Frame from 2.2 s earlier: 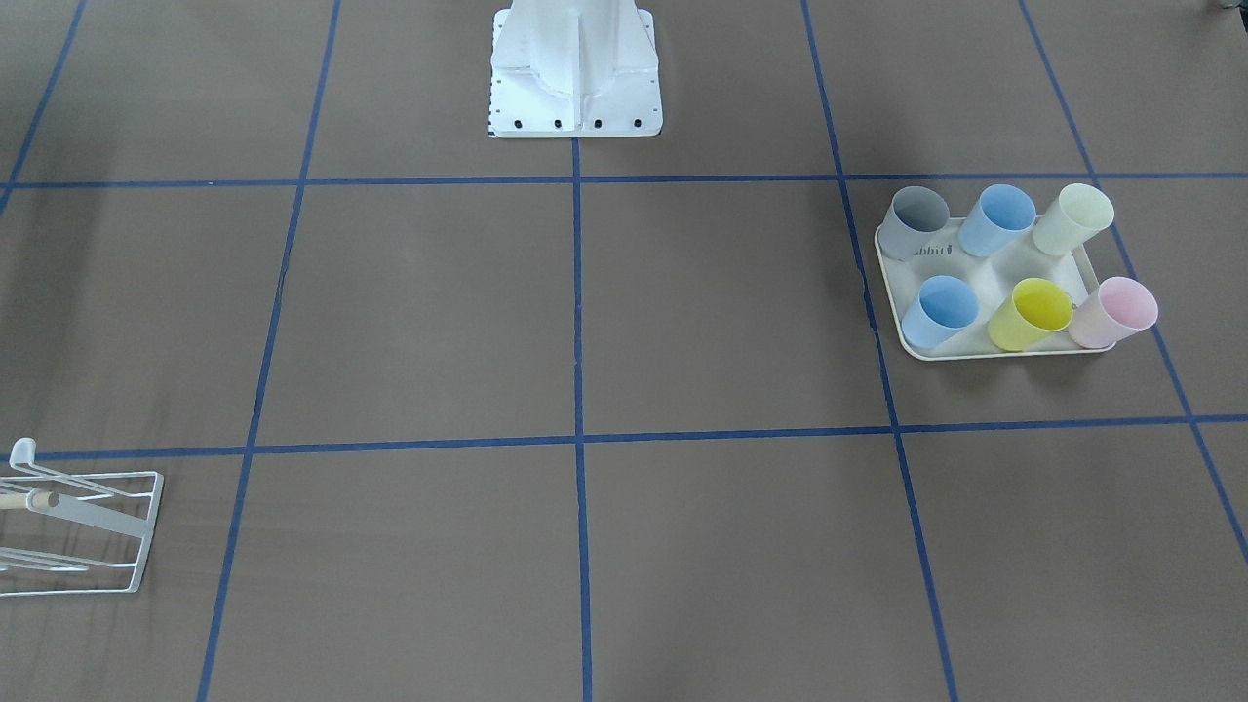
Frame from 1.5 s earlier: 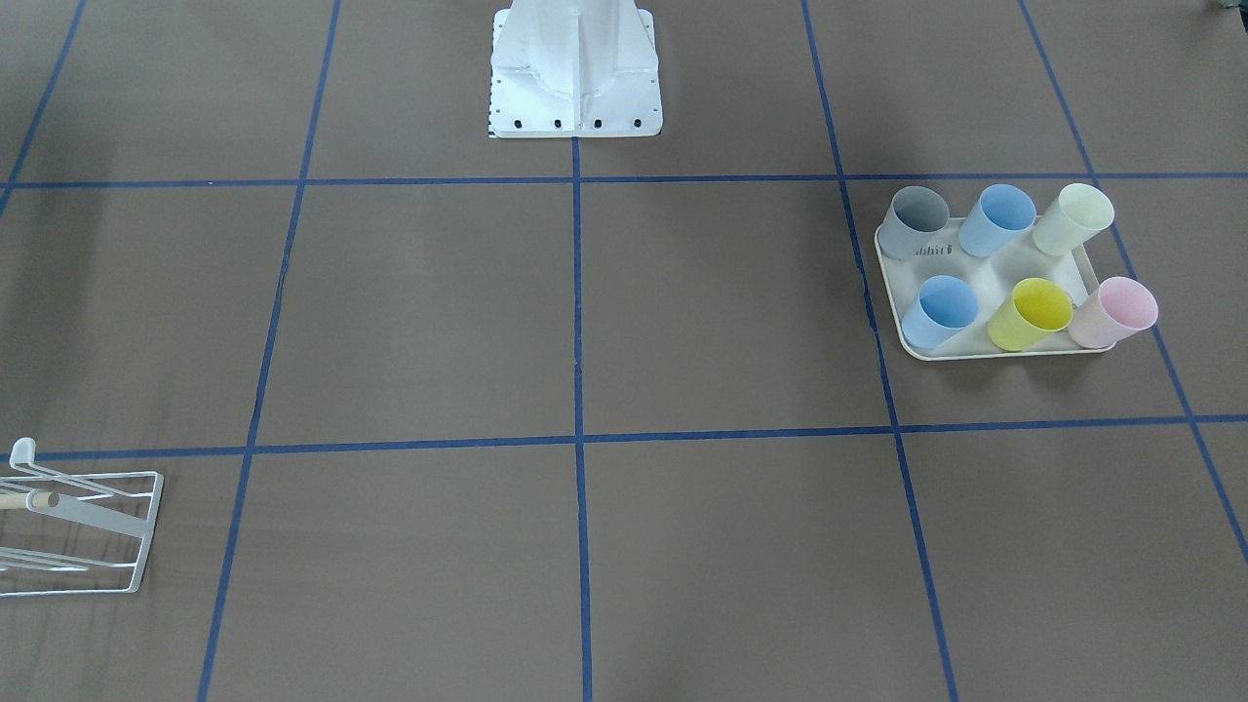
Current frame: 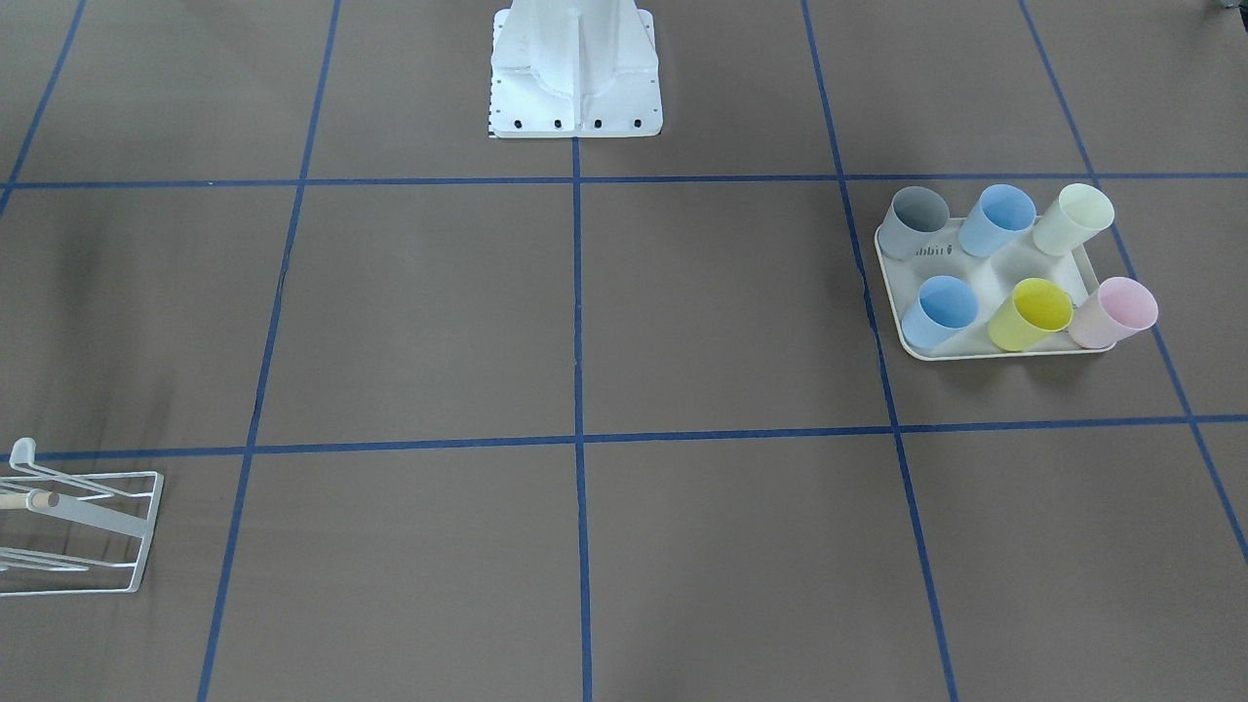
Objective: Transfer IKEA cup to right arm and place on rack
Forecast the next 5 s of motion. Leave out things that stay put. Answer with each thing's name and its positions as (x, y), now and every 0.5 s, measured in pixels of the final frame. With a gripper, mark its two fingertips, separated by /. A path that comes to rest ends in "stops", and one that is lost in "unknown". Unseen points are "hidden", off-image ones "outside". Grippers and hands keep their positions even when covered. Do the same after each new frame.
pink cup: (1113, 312) (1113, 312) (1113, 312) (1113, 312) (1111, 311) (1105, 306) (1119, 303) (1137, 248) (1107, 188) (917, 129) (773, 114)
robot's left gripper: outside outside/(1199, 290) (1219, 325)/(1149, 295) (1200, 329)/(1135, 303) (1159, 325)/(1134, 314) (1144, 314)/(1143, 313) (1199, 309)/(1198, 308) outside (1155, 178)/(1154, 177) (902, 122)/(901, 121) (696, 112)/(696, 111)
robot's right gripper: outside (116, 264)/(32, 304) (149, 252)/(68, 293) (150, 251)/(70, 292) (148, 252)/(68, 292) (148, 252)/(68, 292) (151, 263)/(66, 307) (209, 293)/(127, 357) (329, 273)/(268, 344) (447, 241)/(402, 314) (515, 208)/(485, 274)

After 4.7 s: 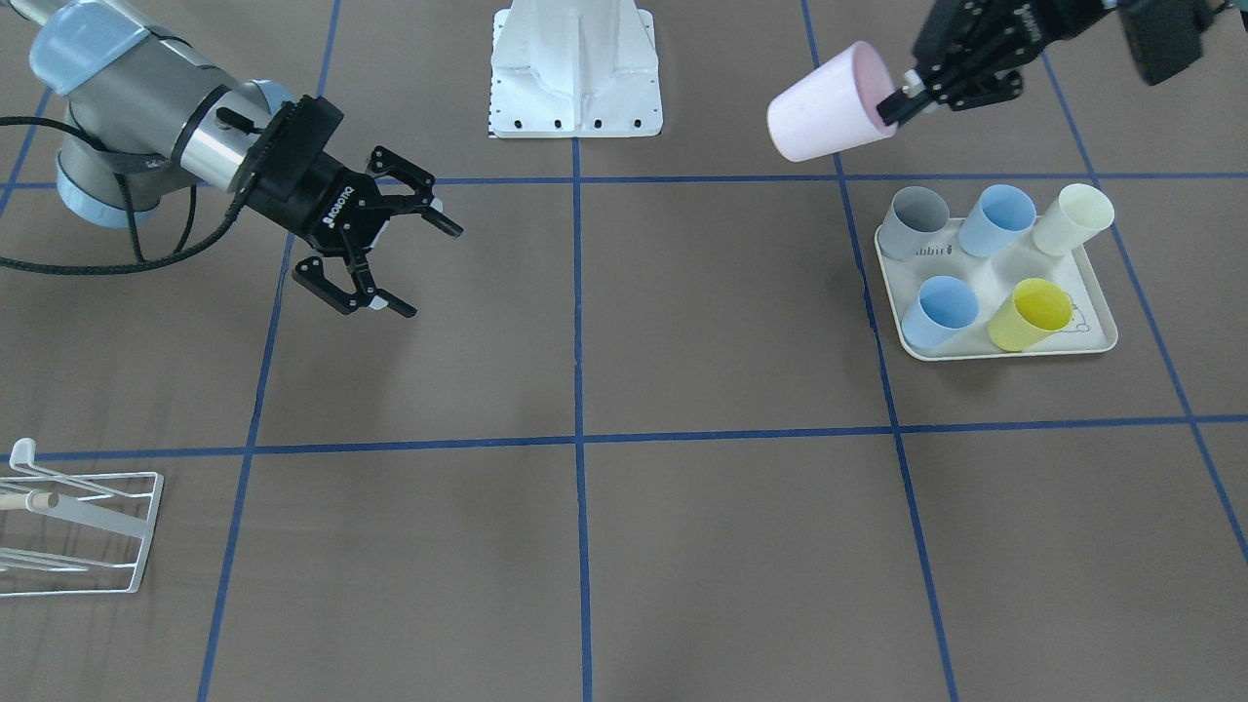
pink cup: (833, 103) (726, 122) (620, 141) (565, 152) (561, 155) (557, 159) (556, 162) (554, 167) (548, 178) (498, 250) hidden
robot's left gripper: (805, 116)/(804, 116) (646, 115)/(646, 114) (620, 150)/(619, 149) (615, 173)/(614, 173) (606, 173)/(606, 172) (603, 175)/(602, 174) (603, 175)/(602, 174) (607, 176)/(595, 167) (655, 195)/(607, 156) (837, 215)/(775, 176) (1110, 220)/(1028, 186)
robot's right gripper: (484, 229)/(446, 300) (535, 185)/(506, 258) (557, 169)/(530, 242) (563, 152)/(537, 226) (563, 150)/(538, 224) (563, 151)/(538, 224) (563, 163)/(545, 219) (562, 164)/(545, 216) (559, 166)/(542, 218) (498, 256)/(468, 305) (309, 384)/(257, 431)

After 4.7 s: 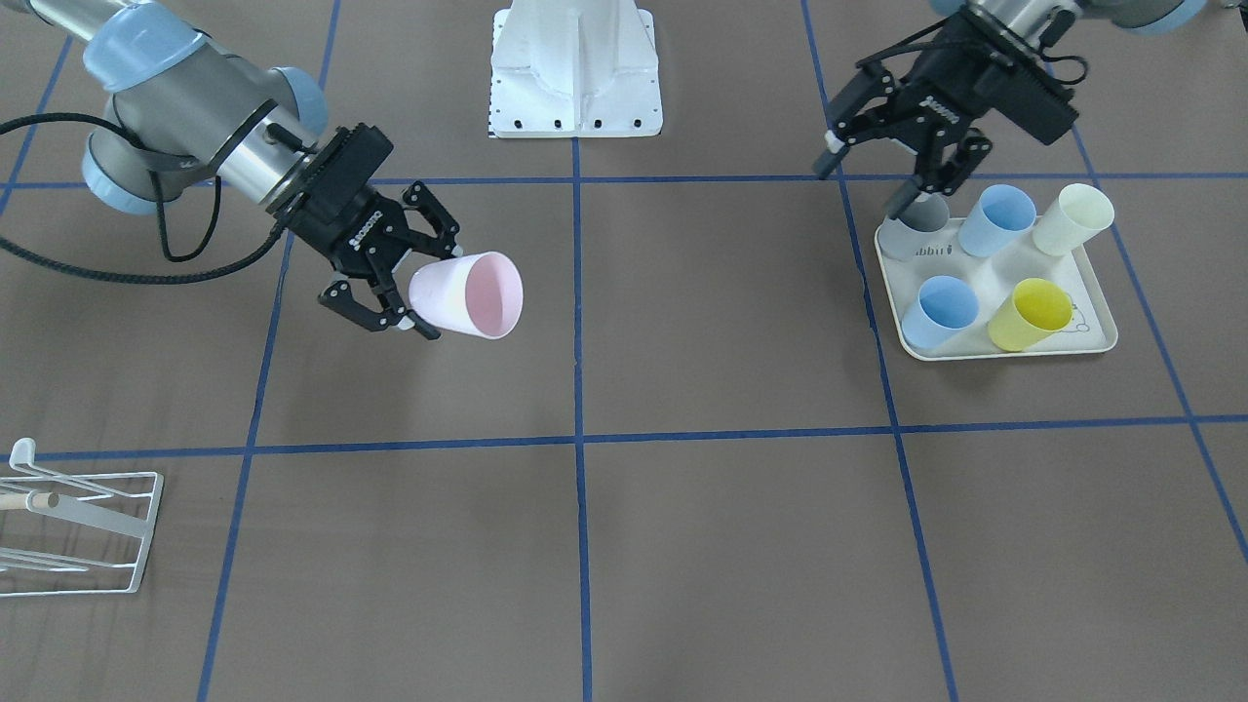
pink cup: (466, 294) hidden hidden hidden hidden hidden hidden hidden (0, 561) stops
robot's left gripper: (948, 215)/(879, 179) (1208, 224)/(1119, 192) outside/(1163, 190) outside/(1163, 190) outside/(1163, 191) outside/(1163, 192) outside/(1163, 191) outside/(1163, 192) outside/(1163, 194) outside/(1165, 197) outside/(1187, 218)
robot's right gripper: (438, 316)/(400, 364) (147, 417)/(82, 467) outside outside outside outside outside outside outside outside (114, 444)/(37, 511)

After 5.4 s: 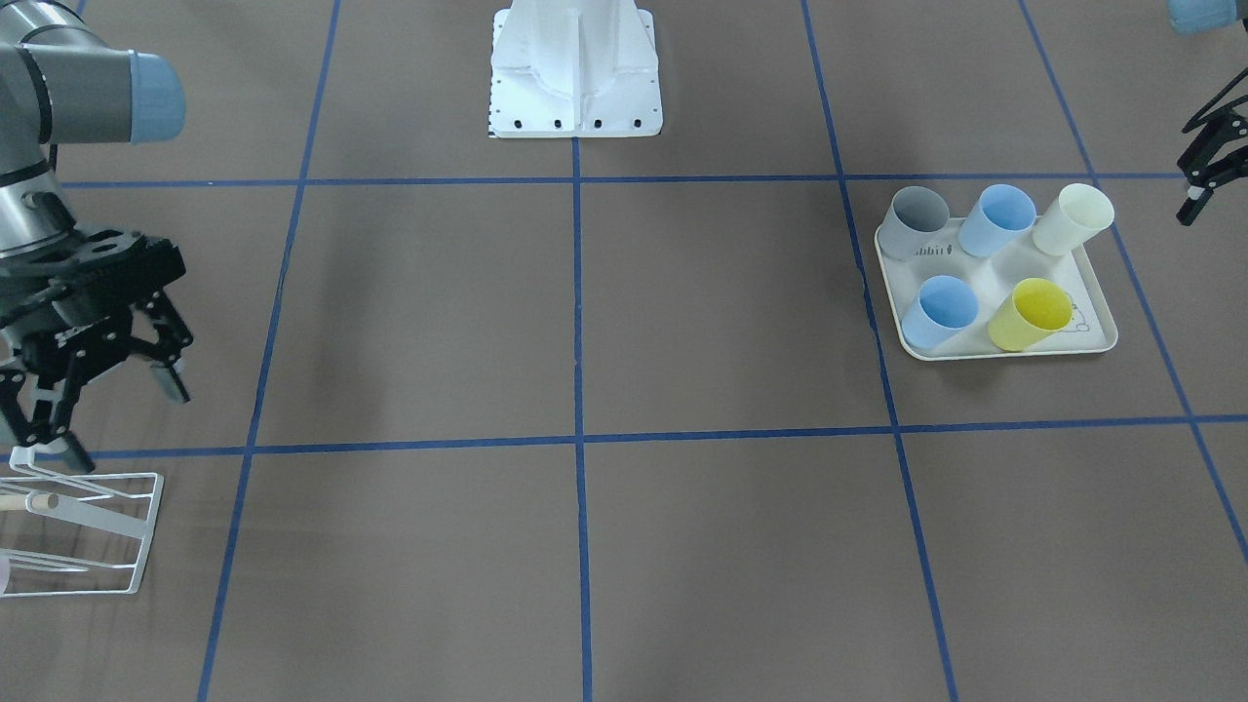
yellow cup: (1030, 314) (1030, 314) (1030, 313) (1030, 310) (1030, 306) (1034, 294) (1050, 255) (1010, 219) (859, 185) (708, 151) (634, 139)
robot's left gripper: outside/(1163, 237) (1179, 304)/(1102, 285) (1116, 319)/(1049, 303) (1096, 325)/(1050, 313) (1069, 320)/(1066, 319) (1092, 304)/(1091, 303) (1128, 252)/(1127, 251) (970, 181)/(970, 180) (763, 158)/(762, 157) (692, 156)/(691, 155) (658, 163)/(658, 163)
robot's right gripper: (278, 349)/(192, 408) (386, 293)/(311, 351) (392, 291)/(317, 349) (391, 291)/(317, 349) (393, 291)/(319, 349) (407, 286)/(337, 344) (471, 268)/(418, 330) (543, 223)/(507, 284) (593, 179)/(559, 236) (611, 162)/(580, 220) (618, 157)/(587, 216)

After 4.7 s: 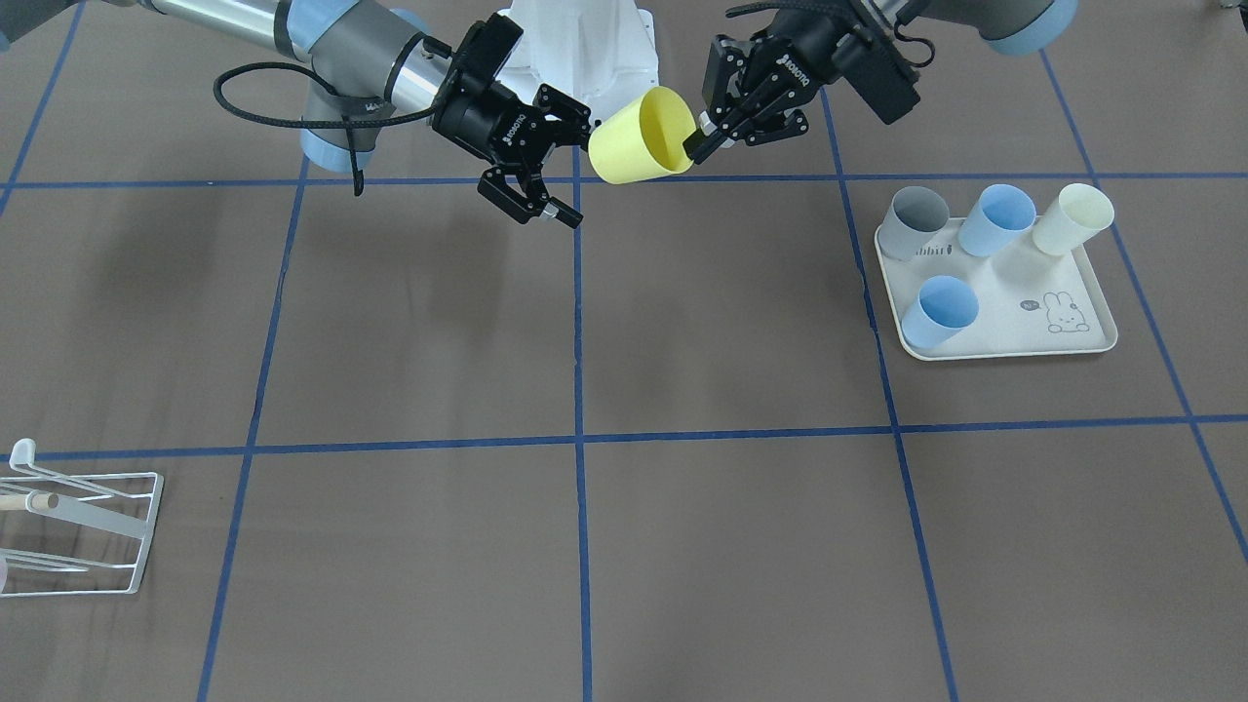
yellow cup: (642, 136) (629, 141) (616, 146) (608, 152) (613, 158) (616, 161) (616, 160) (616, 158) (616, 158) (607, 178) (592, 207)
robot's left gripper: (675, 162)/(674, 162) (652, 165)/(651, 164) (649, 173)/(649, 173) (650, 170)/(650, 169) (656, 172)/(655, 172) (663, 183)/(662, 182) (663, 180)/(662, 179) (661, 177)/(660, 176) (660, 176)/(659, 175) (680, 178)/(656, 161) (835, 213)/(771, 172)
robot's right gripper: (616, 159)/(584, 217) (618, 158)/(585, 217) (618, 160)/(584, 218) (618, 159)/(585, 217) (620, 156)/(588, 214) (621, 154)/(589, 212) (622, 152)/(590, 210) (622, 154)/(590, 209) (624, 157)/(596, 206) (622, 161)/(596, 204) (583, 236)/(552, 276)

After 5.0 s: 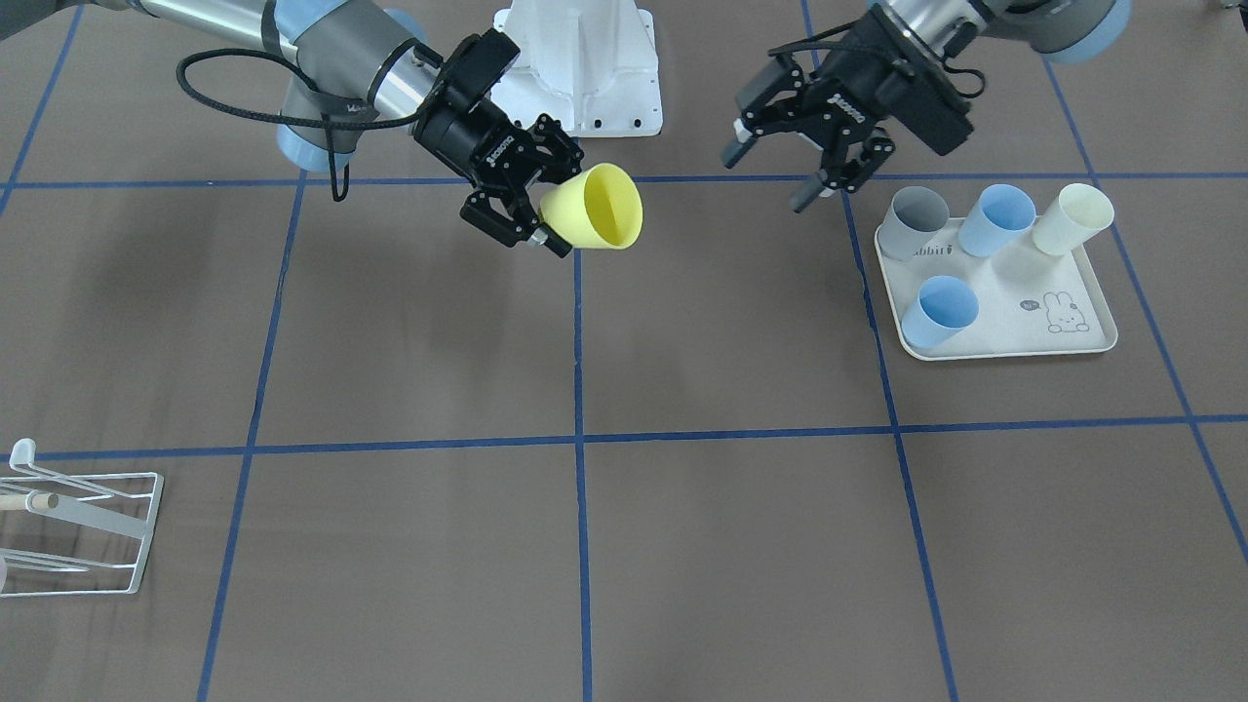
yellow cup: (593, 207) (377, 306) (162, 405) hidden hidden hidden hidden hidden hidden (0, 558) (0, 554)
robot's left gripper: (834, 213)/(770, 172) (1103, 224)/(1019, 191) outside/(1208, 185) outside/(1219, 180) stops
robot's right gripper: (584, 235)/(552, 275) (450, 322)/(411, 361) (179, 397)/(140, 439) outside outside outside outside outside outside outside outside

